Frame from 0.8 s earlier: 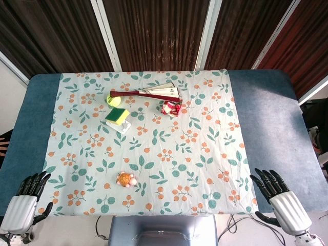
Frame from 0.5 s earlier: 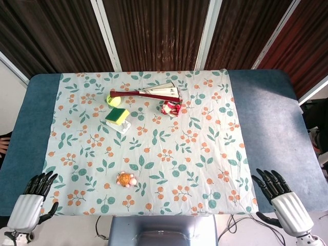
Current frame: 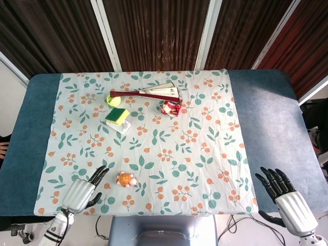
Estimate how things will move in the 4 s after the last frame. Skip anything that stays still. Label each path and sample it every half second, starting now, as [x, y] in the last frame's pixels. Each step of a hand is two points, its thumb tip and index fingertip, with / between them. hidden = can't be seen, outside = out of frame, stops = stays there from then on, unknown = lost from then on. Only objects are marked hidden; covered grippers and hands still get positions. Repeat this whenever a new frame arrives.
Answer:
orange toy turtle: [126, 179] [126, 179] [125, 180] [123, 174] [124, 179] [124, 178] [120, 174] [122, 177] [123, 178]
left robot hand: [101, 193]/[109, 169] [122, 189]/[132, 171] [123, 185]/[127, 174] [122, 179]/[124, 168] [121, 182]/[130, 164] [121, 182]/[126, 171] [120, 178]/[122, 169] [110, 183]/[115, 165] [101, 187]/[109, 163]
right robot hand: [259, 212]/[256, 174] [266, 211]/[268, 173] [268, 212]/[269, 173] [267, 212]/[269, 173] [266, 212]/[268, 174] [266, 212]/[268, 173] [267, 212]/[269, 173] [265, 211]/[266, 174] [264, 211]/[263, 174]

